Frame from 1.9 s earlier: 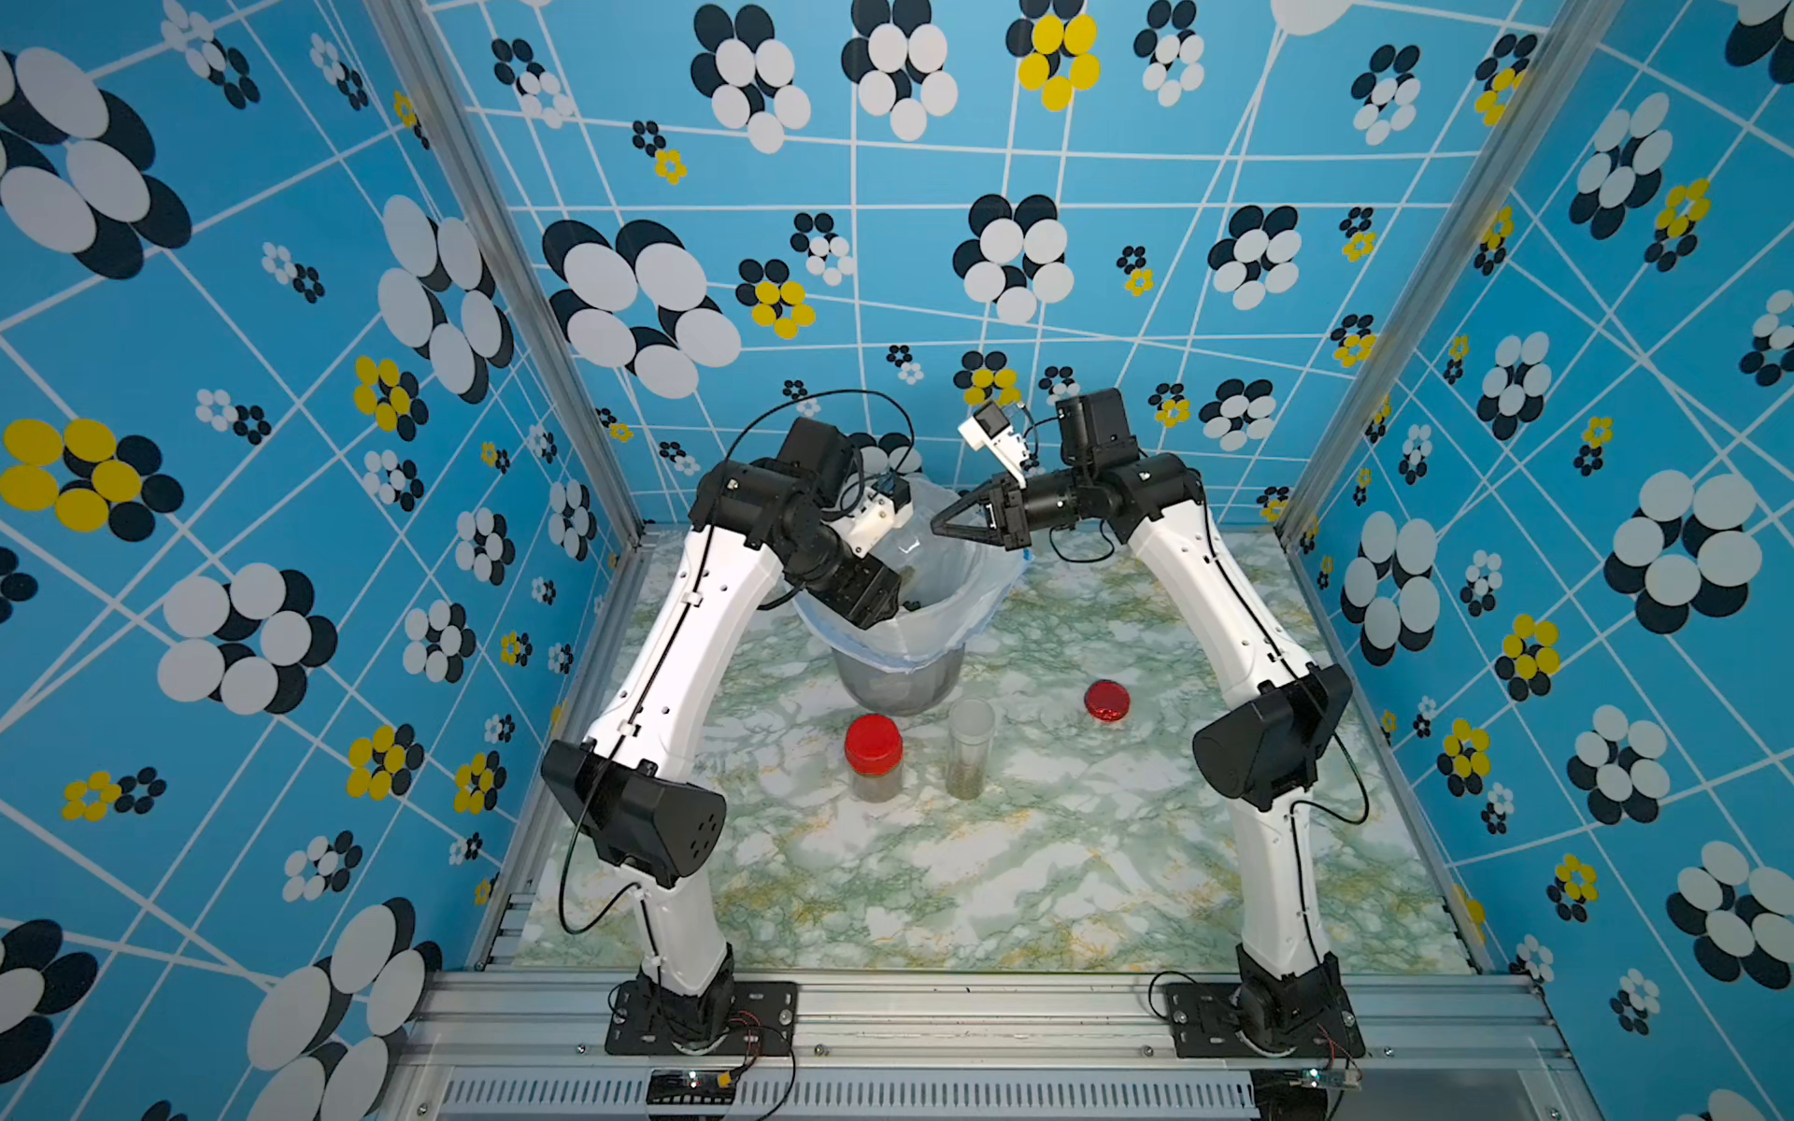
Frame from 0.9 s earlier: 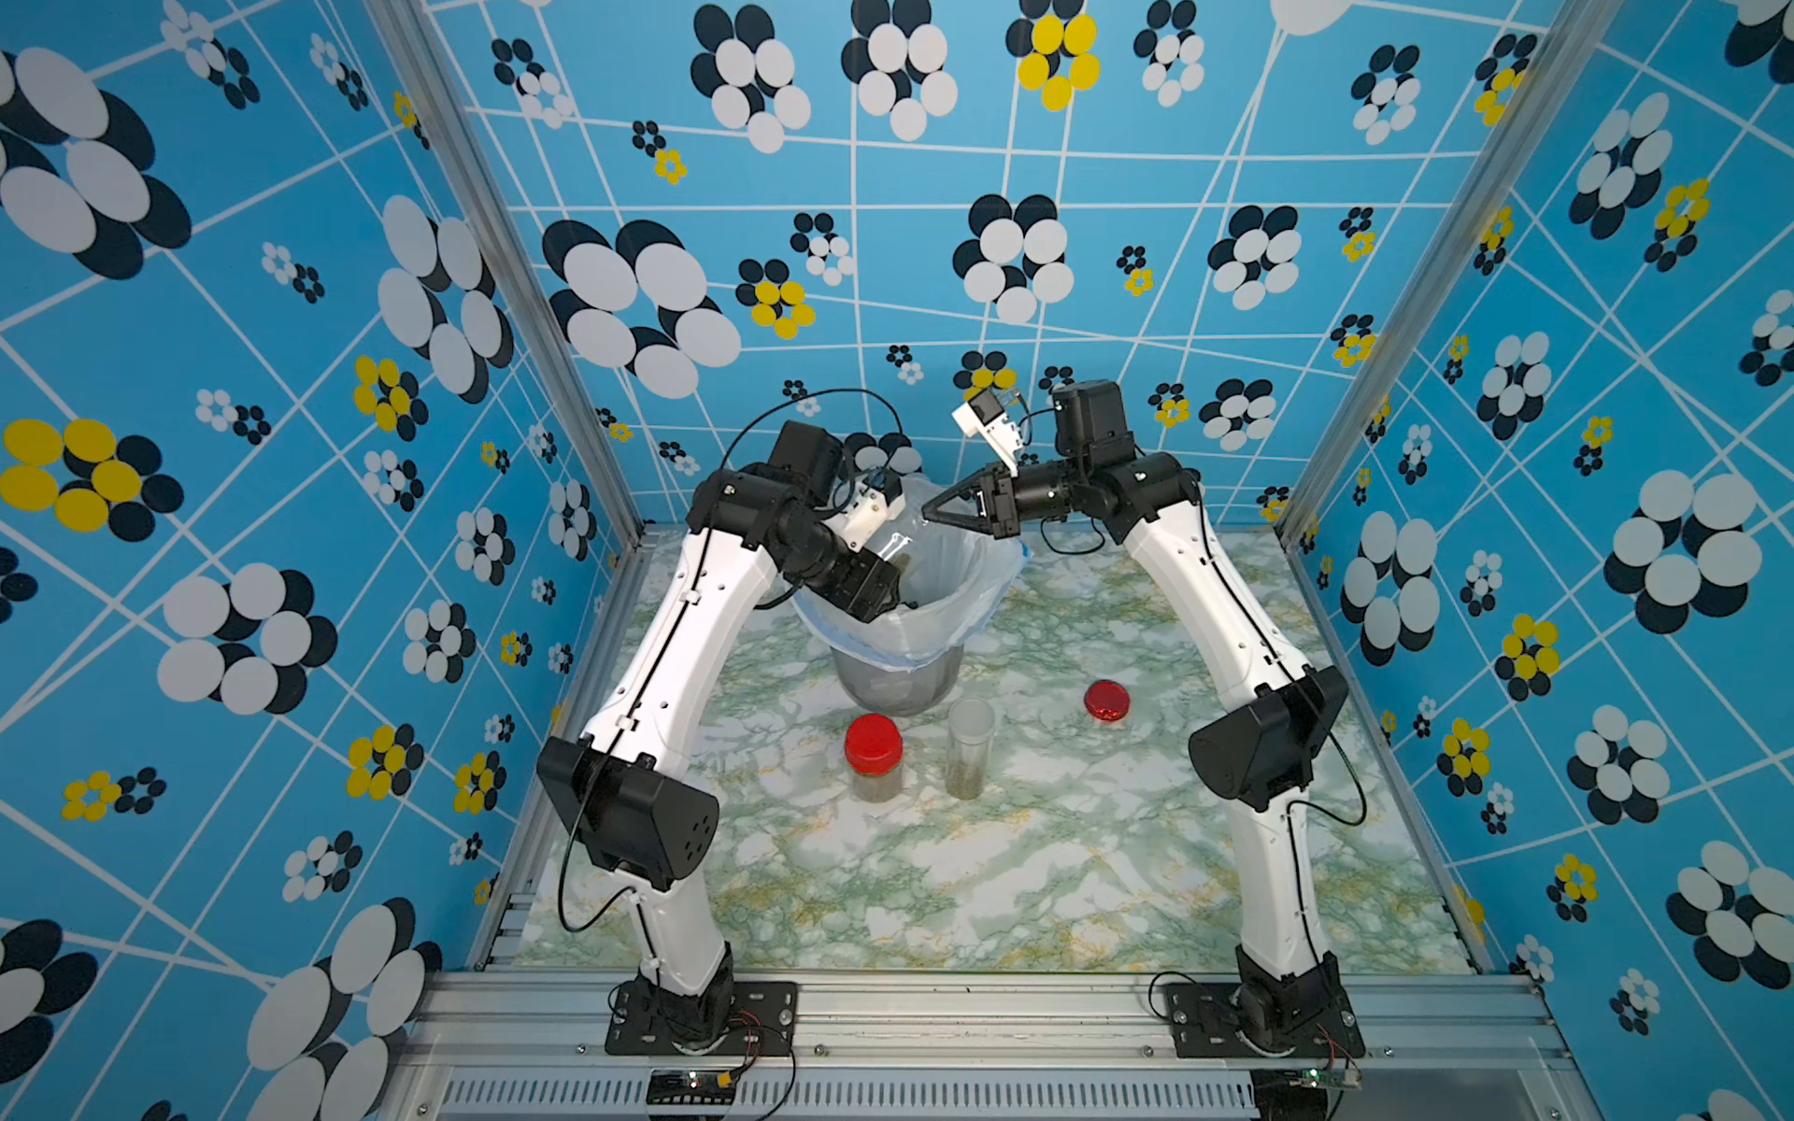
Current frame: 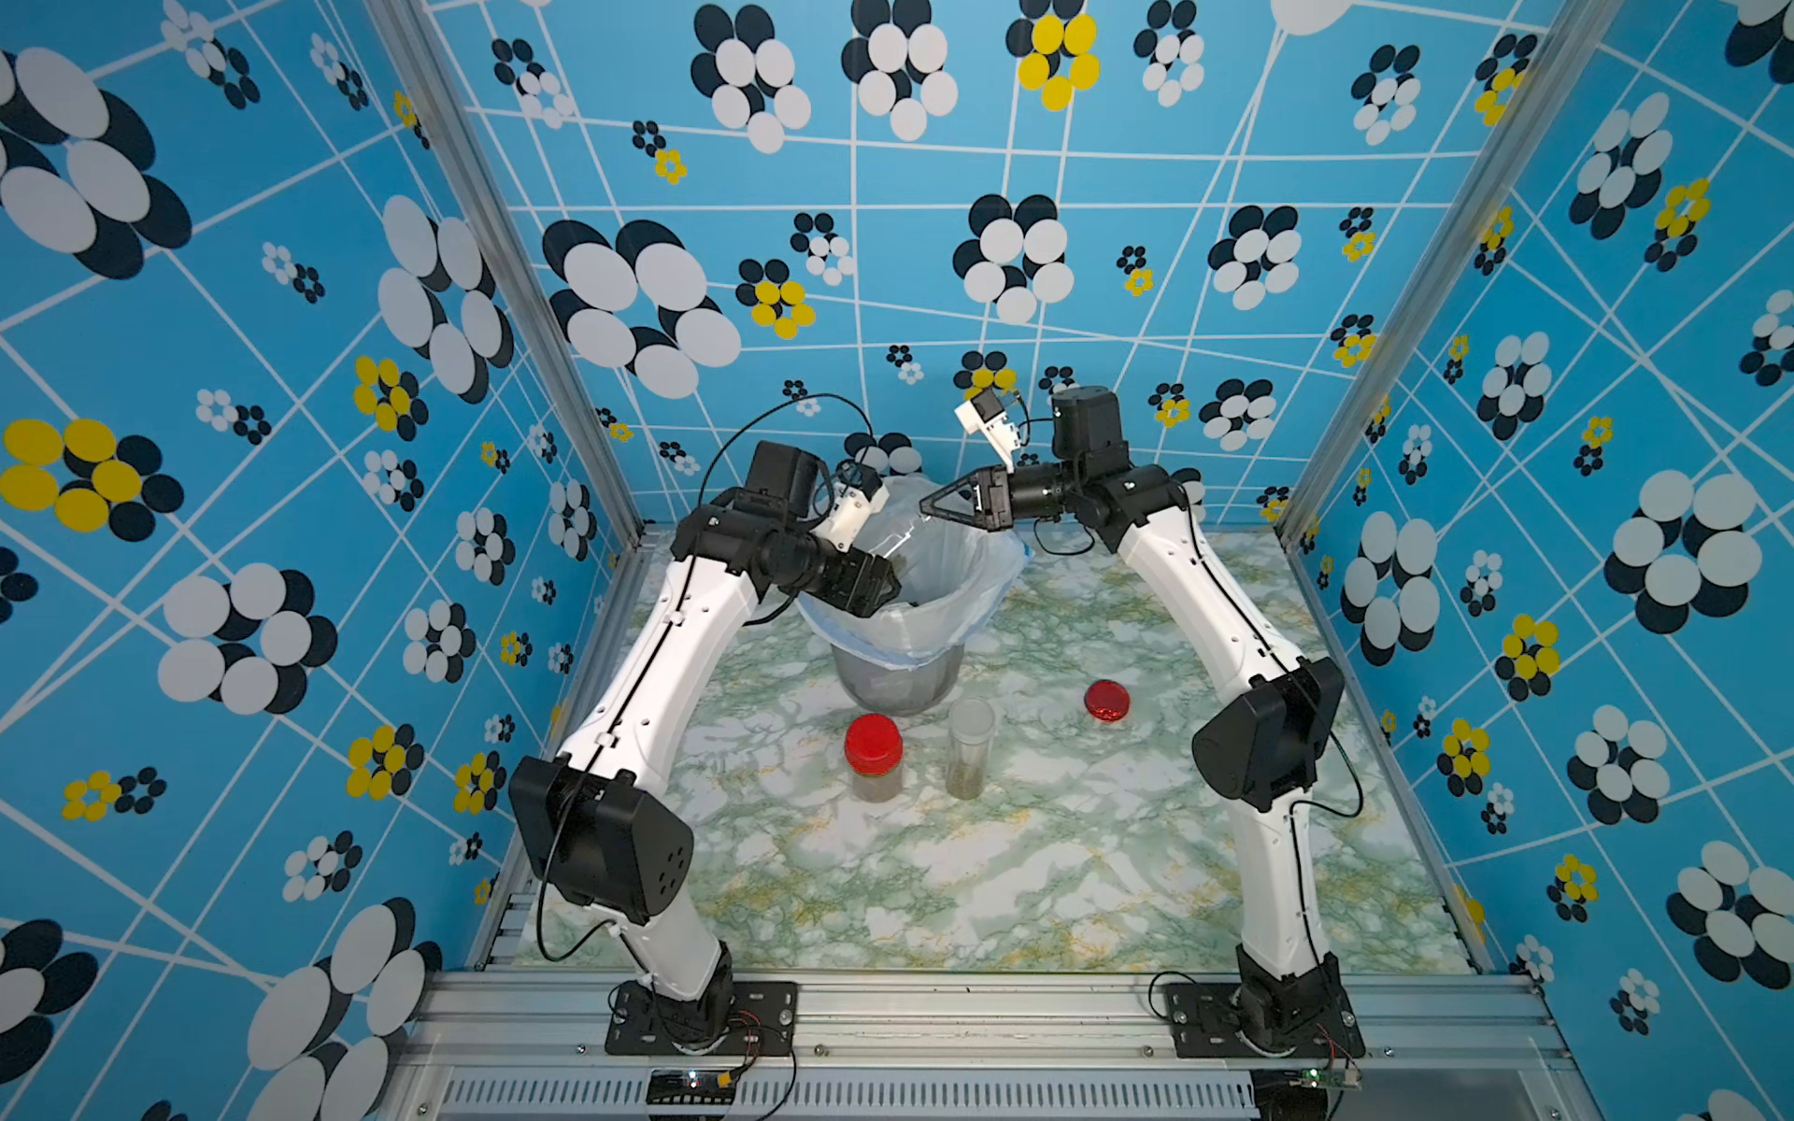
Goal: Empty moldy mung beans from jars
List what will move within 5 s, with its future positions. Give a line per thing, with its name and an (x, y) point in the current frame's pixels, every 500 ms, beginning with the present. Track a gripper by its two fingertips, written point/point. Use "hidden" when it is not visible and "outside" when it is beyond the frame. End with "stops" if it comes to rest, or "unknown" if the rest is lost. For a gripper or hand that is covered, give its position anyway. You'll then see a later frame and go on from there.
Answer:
clear plastic jar: (886, 530) (880, 521) (871, 496) (878, 515) (890, 545) (898, 564) stops
robot's left gripper: (850, 568)/(897, 589) (845, 558)/(891, 577) (823, 519)/(871, 535) (816, 547)/(868, 563) (831, 546)/(883, 568) (827, 557)/(878, 583) (831, 557)/(881, 584) (841, 562)/(890, 590) (848, 573)/(896, 601) (845, 559)/(895, 587) (845, 559)/(892, 589)
robot's right gripper: (923, 507)/(923, 506) (923, 500)/(923, 500) (932, 509)/(943, 507) (955, 491)/(974, 487) (974, 508)/(998, 501) (989, 514)/(1017, 506) (991, 513)/(1021, 504) (1013, 526)/(1056, 509) (1022, 558)/(1080, 538) (1030, 551)/(1090, 531) (1032, 548)/(1092, 528)

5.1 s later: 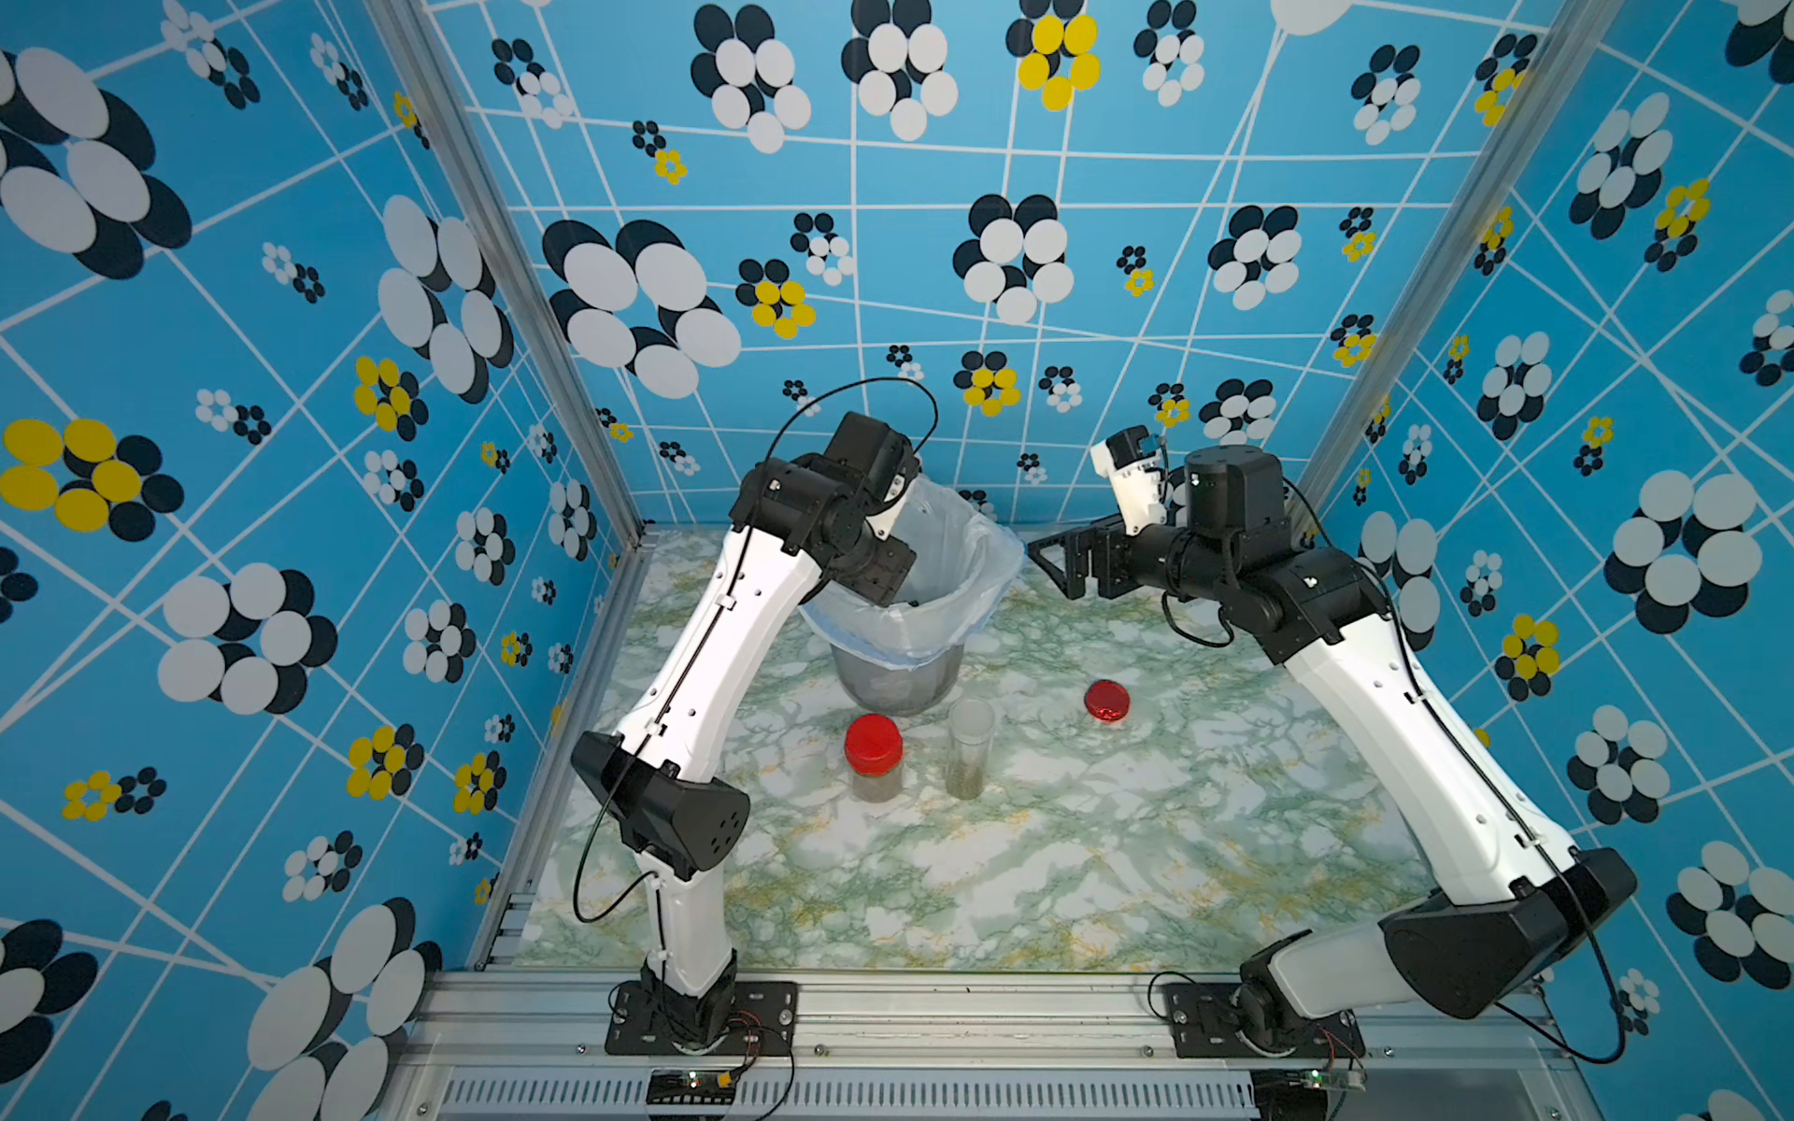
robot's right gripper: (1031, 548)/(1091, 527) (1031, 549)/(1091, 528) (1031, 549)/(1091, 528) (1030, 550)/(1090, 529) (1019, 540)/(1077, 522) (944, 529)/(994, 521) (931, 514)/(978, 513) (924, 515)/(956, 516) (927, 508)/(958, 509) (924, 524)/(956, 523) (920, 522)/(954, 521)

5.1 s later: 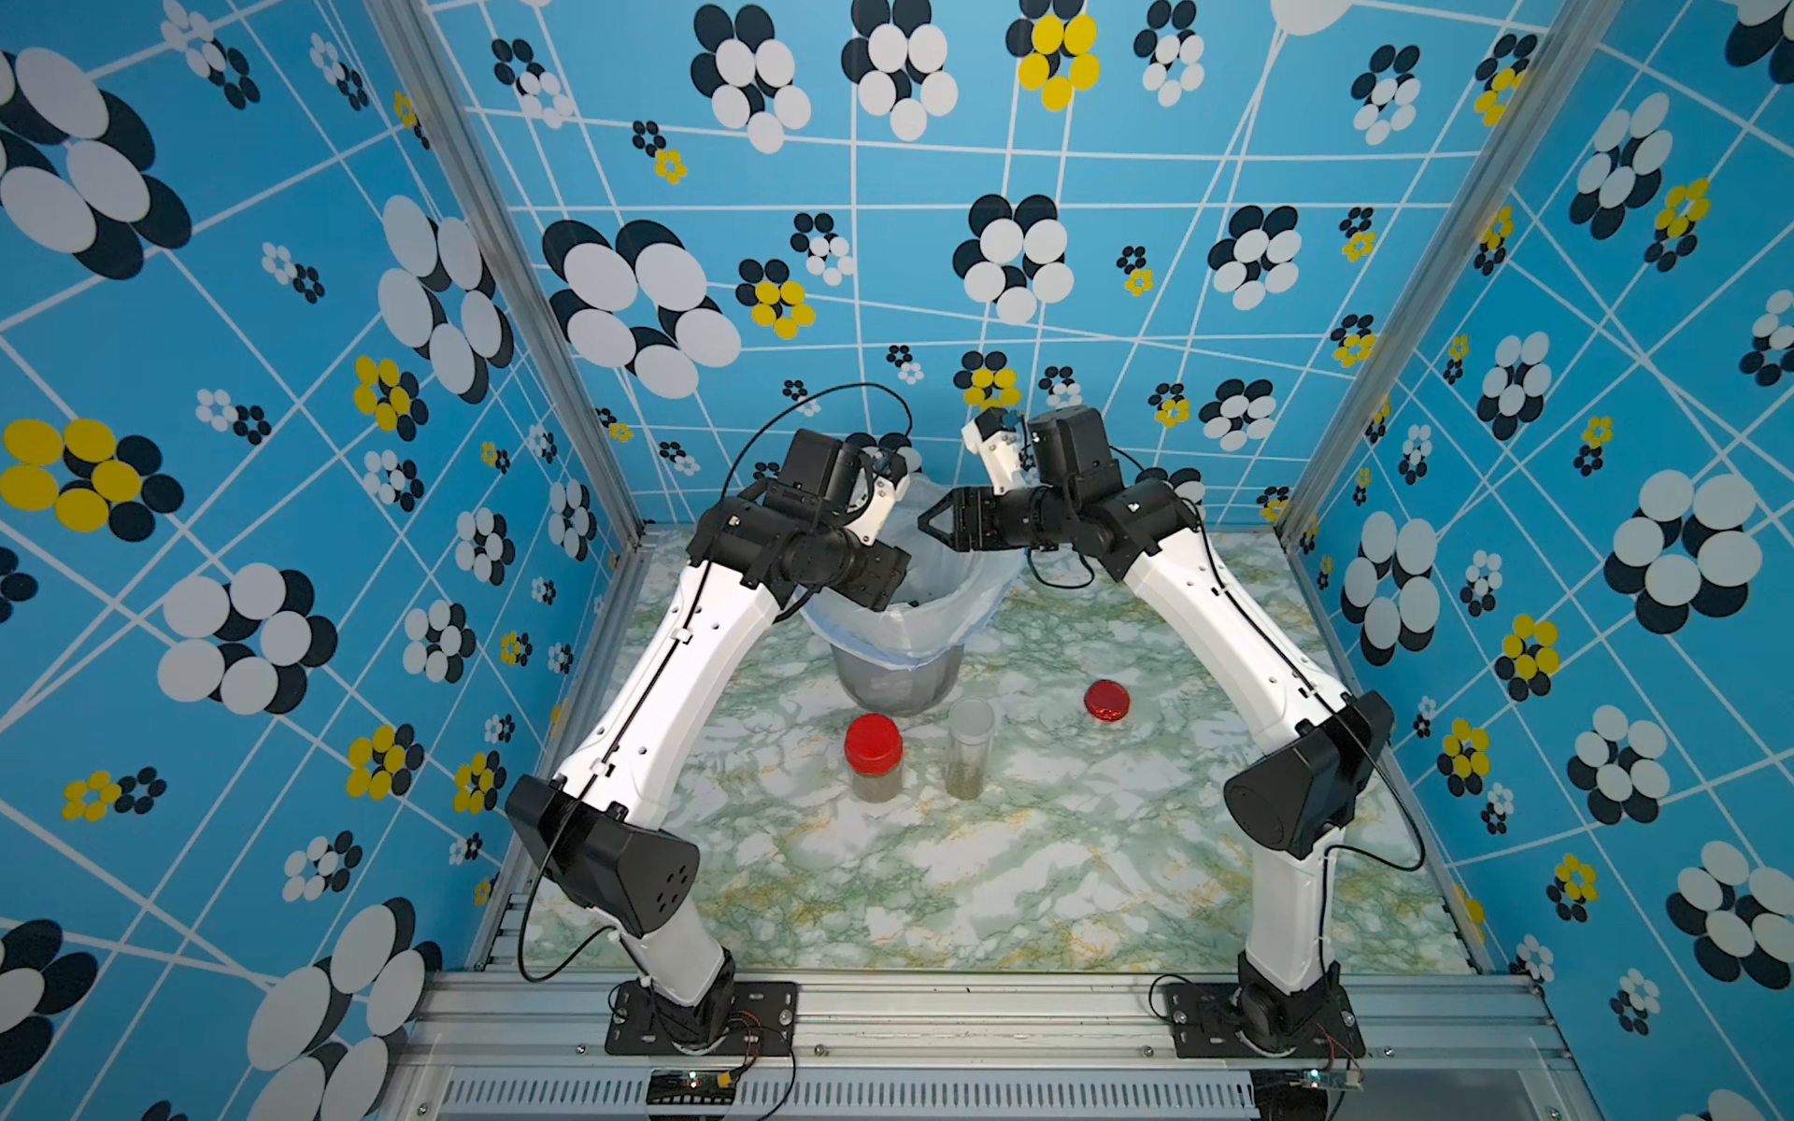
clear plastic jar: (900, 544) (898, 545) (897, 542) (891, 517) (889, 492) (904, 495) (917, 492) (927, 487) (975, 484) (1082, 507) (1074, 610)
robot's left gripper: (853, 551)/(902, 577) (842, 546)/(891, 573) (842, 549)/(890, 577) (839, 551)/(889, 578) (841, 498)/(898, 522) (860, 505)/(915, 527) (880, 510)/(932, 535) (880, 511)/(939, 542) (886, 521)/(953, 566) (863, 531)/(936, 579) (847, 603)/(918, 652)
robot's right gripper: (921, 522)/(954, 522) (928, 528)/(964, 526) (927, 529)/(968, 527) (932, 523)/(979, 522) (941, 502)/(984, 520) (918, 475)/(944, 504) (891, 458)/(912, 491) (893, 459)/(910, 484) (933, 445)/(966, 457) (1036, 500)/(1087, 499) (1072, 598)/(1124, 596)

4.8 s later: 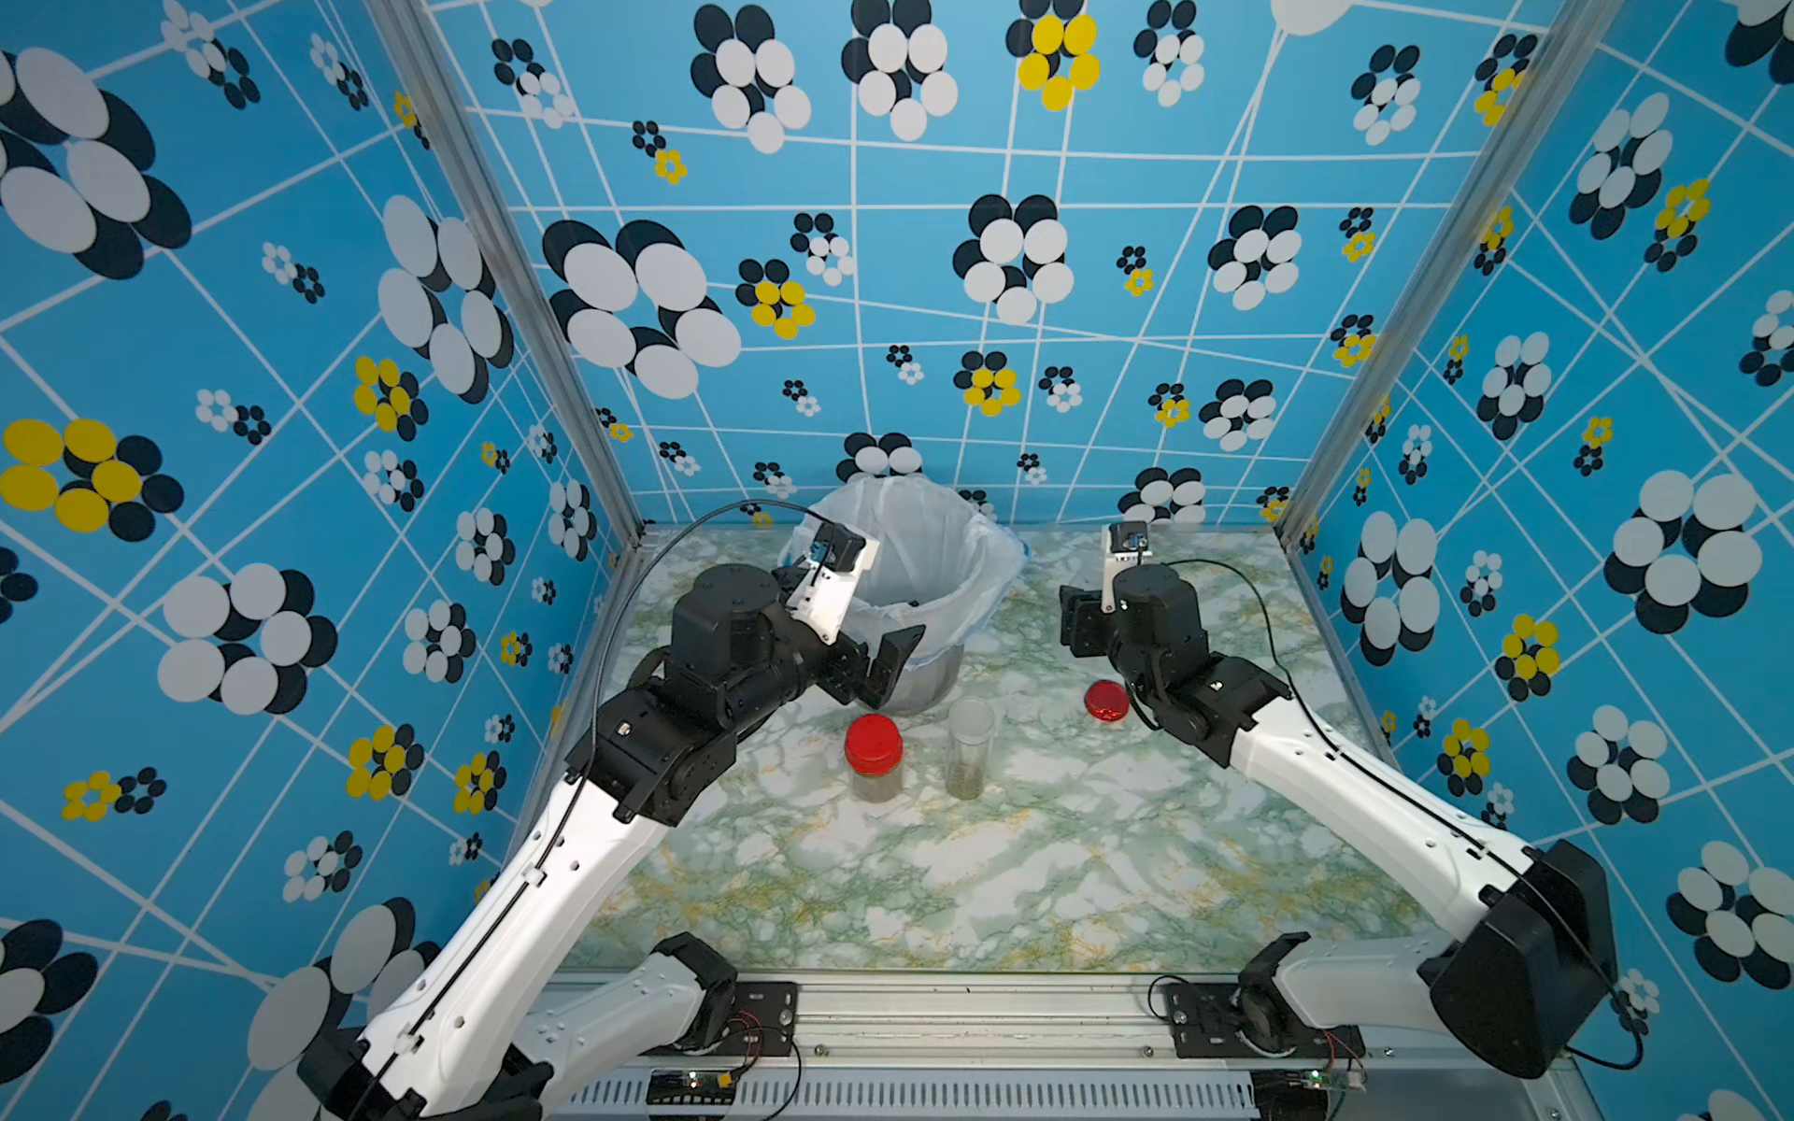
clear plastic jar: (1082, 594) (1060, 642) (1053, 654) stops
robot's left gripper: (850, 581)/(922, 630) (854, 648)/(922, 695) (849, 655)/(918, 699) (846, 652)/(917, 695) (853, 658)/(922, 698) (859, 685)/(924, 727) (865, 709)/(927, 754) stops
robot's right gripper: (1063, 589)/(1117, 586) (1048, 622)/(1096, 619) (1038, 630)/(1084, 628) (1033, 642)/(1091, 643) (1034, 633)/(1095, 635) (1012, 693)/(1067, 674) (987, 748)/(1030, 708) (969, 753)/(1012, 715) (943, 734)/(986, 698) (943, 714)/(971, 693) (956, 677)/(985, 656)

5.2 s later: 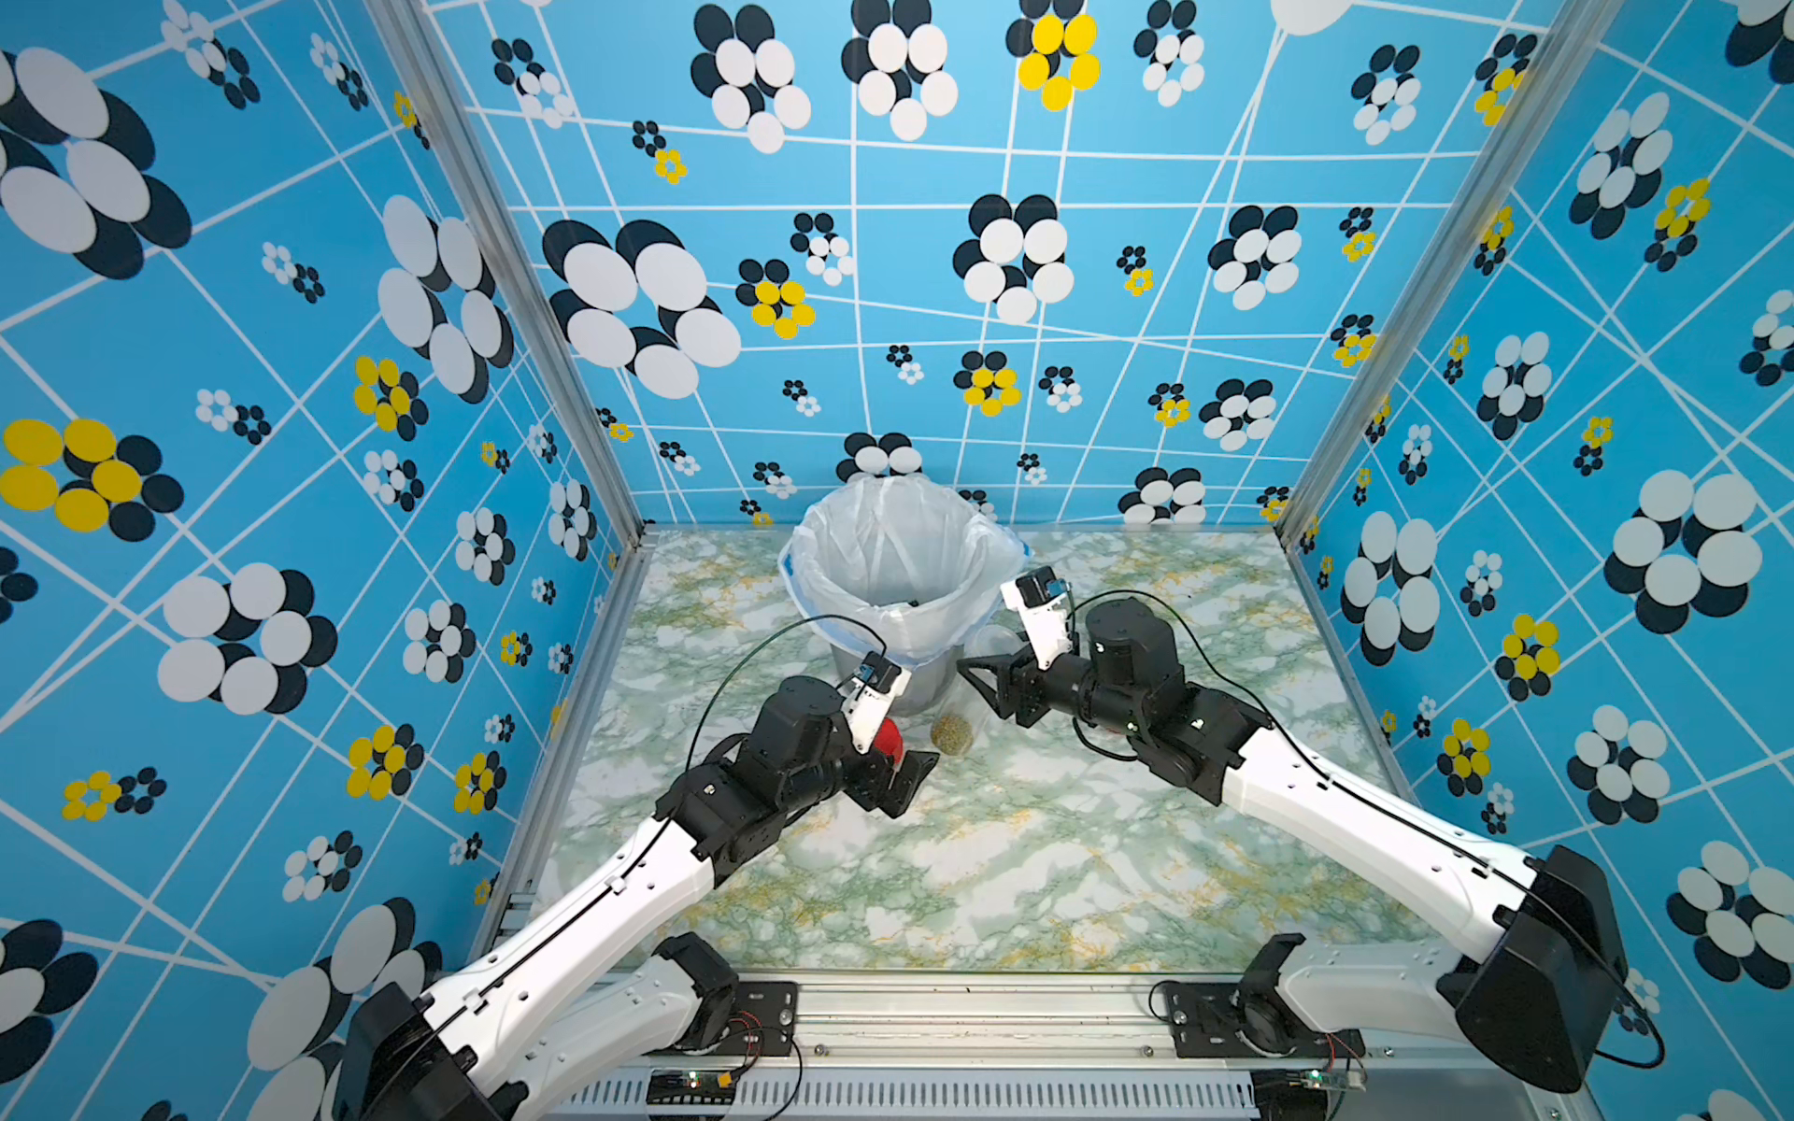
robot's left gripper: (877, 715)/(936, 759) (911, 697)/(964, 748) (965, 675)/(999, 719) (986, 676)/(1008, 712) (983, 674)/(1005, 707) (984, 675)/(1005, 709) (982, 678)/(1004, 711) (981, 681)/(1003, 714) (976, 693)/(991, 729) (956, 672)/(978, 706) (951, 670)/(978, 701)
robot's right gripper: (959, 665)/(989, 645) (973, 641)/(1003, 624) (982, 635)/(1010, 621) (995, 617)/(1023, 608) (1003, 613)/(1036, 603) (1002, 603)/(1037, 595) (1003, 598)/(1036, 591) (1007, 597)/(1033, 591) (1008, 622)/(1024, 602) (1024, 577)/(1066, 553) (995, 576)/(1033, 567)

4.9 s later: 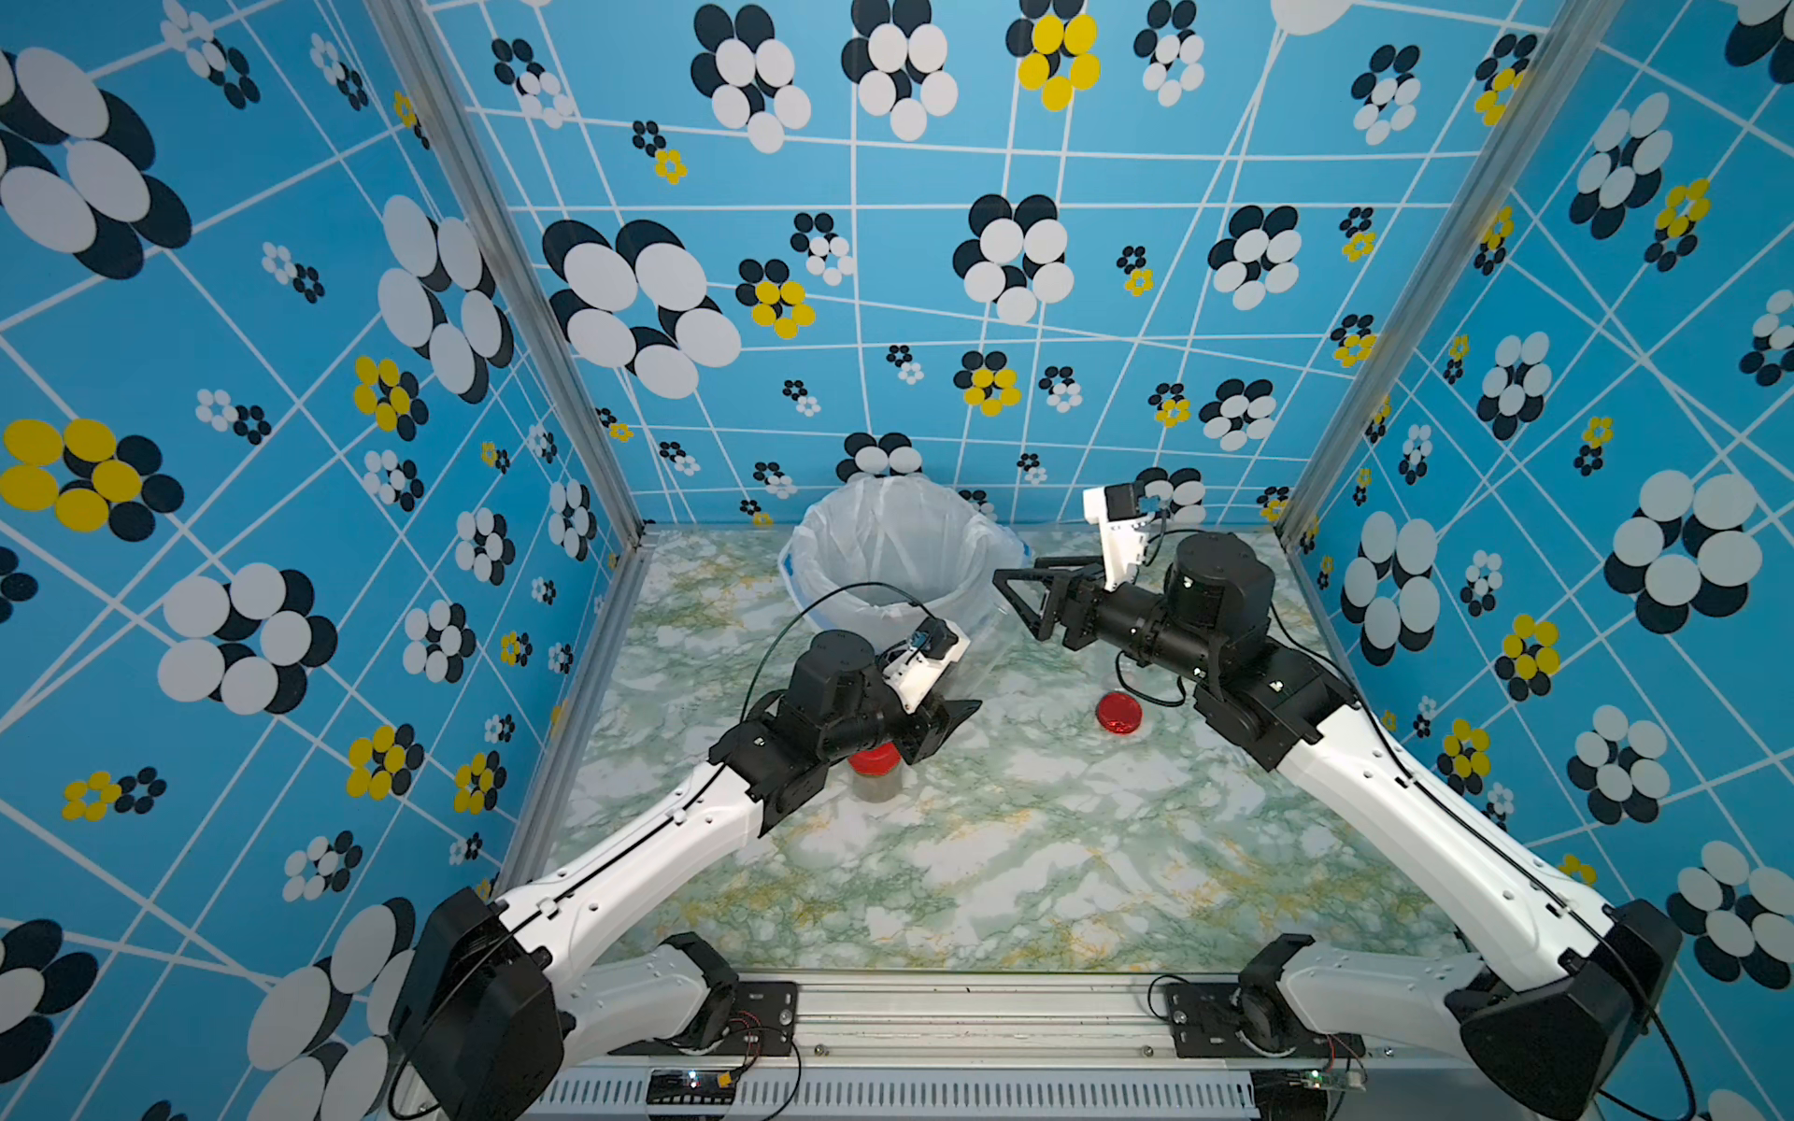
robot's left gripper: (953, 672)/(979, 704) (948, 665)/(976, 696) (950, 666)/(977, 696) (952, 662)/(979, 692) (952, 660)/(980, 691) (948, 668)/(972, 702) (955, 690)/(971, 728) (967, 701)/(978, 740) (962, 703)/(975, 741) (947, 691)/(967, 726) (945, 684)/(967, 721)
robot's right gripper: (996, 576)/(1035, 565) (995, 583)/(1032, 578) (990, 587)/(1024, 585) (988, 587)/(1018, 586) (993, 580)/(1017, 579) (989, 598)/(1008, 584) (993, 645)/(998, 609) (1016, 665)/(1011, 623) (1021, 667)/(1017, 625) (1006, 619)/(1024, 580) (994, 607)/(1021, 583)

